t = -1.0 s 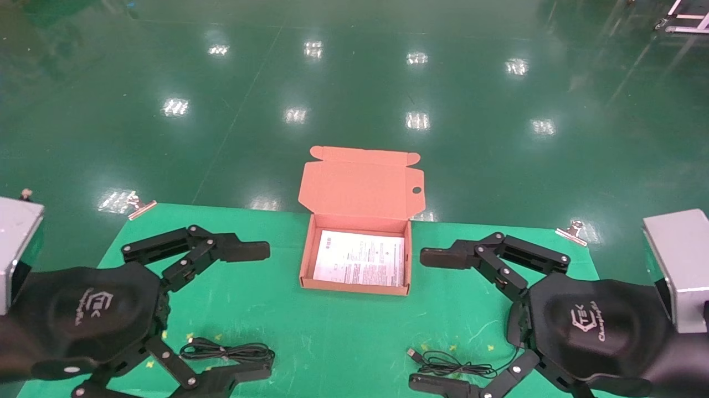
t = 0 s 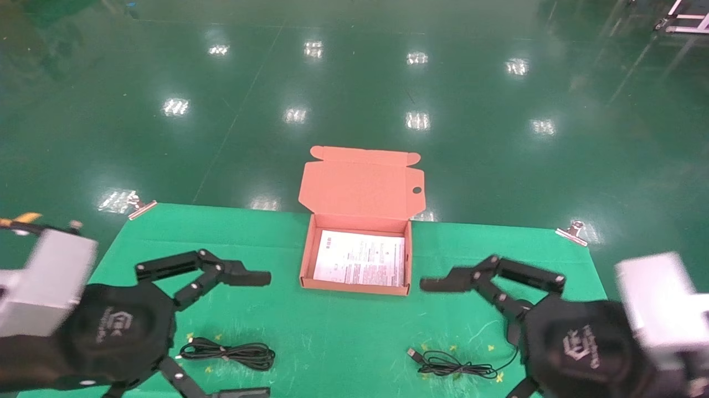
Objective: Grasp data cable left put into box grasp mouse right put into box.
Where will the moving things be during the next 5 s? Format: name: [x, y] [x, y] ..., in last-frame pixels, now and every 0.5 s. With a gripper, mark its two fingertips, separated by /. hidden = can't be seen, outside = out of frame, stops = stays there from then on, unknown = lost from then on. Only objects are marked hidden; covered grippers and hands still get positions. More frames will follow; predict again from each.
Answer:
coiled black data cable: [228, 353] [228, 353] [228, 353] [228, 353] [228, 353] [228, 353] [228, 353] [228, 353] [228, 346] [233, 293] [246, 198]
black wired mouse: [522, 323] [522, 323] [522, 323] [522, 323] [522, 323] [522, 323] [522, 323] [522, 323] [521, 321] [488, 285] [420, 210]
robot's left gripper: [262, 384]/[266, 294] outside/[266, 327] [232, 389]/[250, 332] [222, 387]/[236, 337] [224, 380]/[230, 334] [219, 382]/[224, 338] [218, 381]/[223, 340] [221, 375]/[225, 346] [224, 365]/[225, 353] [229, 306]/[229, 300] [244, 208]/[243, 202]
robot's right gripper: [432, 396]/[431, 301] outside/[442, 340] outside/[472, 349] outside/[481, 353] outside/[474, 361] outside/[466, 353] [478, 393]/[465, 350] [475, 388]/[465, 356] [470, 375]/[467, 362] [471, 286]/[471, 283] [407, 140]/[408, 136]

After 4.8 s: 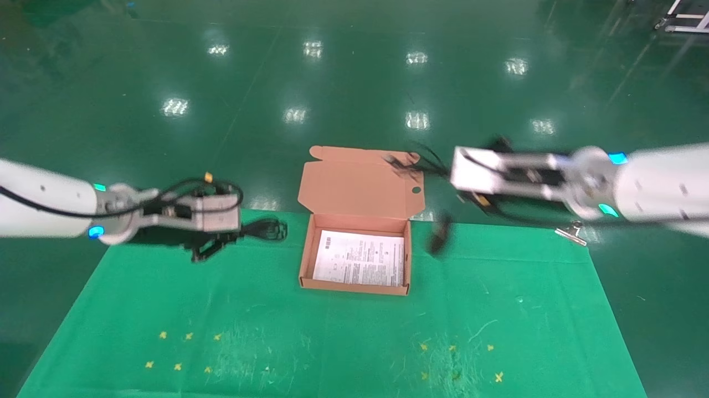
coiled black data cable: [240, 229] [254, 152] [239, 152] [220, 167] [208, 179] [201, 186] [219, 198] [263, 221] [301, 233] [340, 244] [356, 250]
black wired mouse: [440, 235] [390, 173] [362, 177] [345, 205] [338, 240] [334, 264] [338, 269] stops
robot's left gripper: [236, 245]/[237, 239] [250, 168]/[249, 162] [239, 160]/[238, 154] [205, 186]/[204, 181] [191, 199]/[190, 193] [190, 199]/[190, 193] [205, 209]/[205, 204] [278, 241]/[278, 236] [340, 249]/[340, 244] [352, 253]/[352, 247] [342, 211]/[341, 197]
robot's right gripper: [442, 192]/[442, 188] [369, 100]/[370, 96] [339, 107]/[340, 103] [330, 157]/[331, 153] [324, 196]/[324, 193] [349, 221]/[350, 218] [357, 231]/[358, 227] [400, 215]/[404, 201] [452, 207]/[465, 173] [462, 211]/[477, 169] [461, 176]/[478, 131]

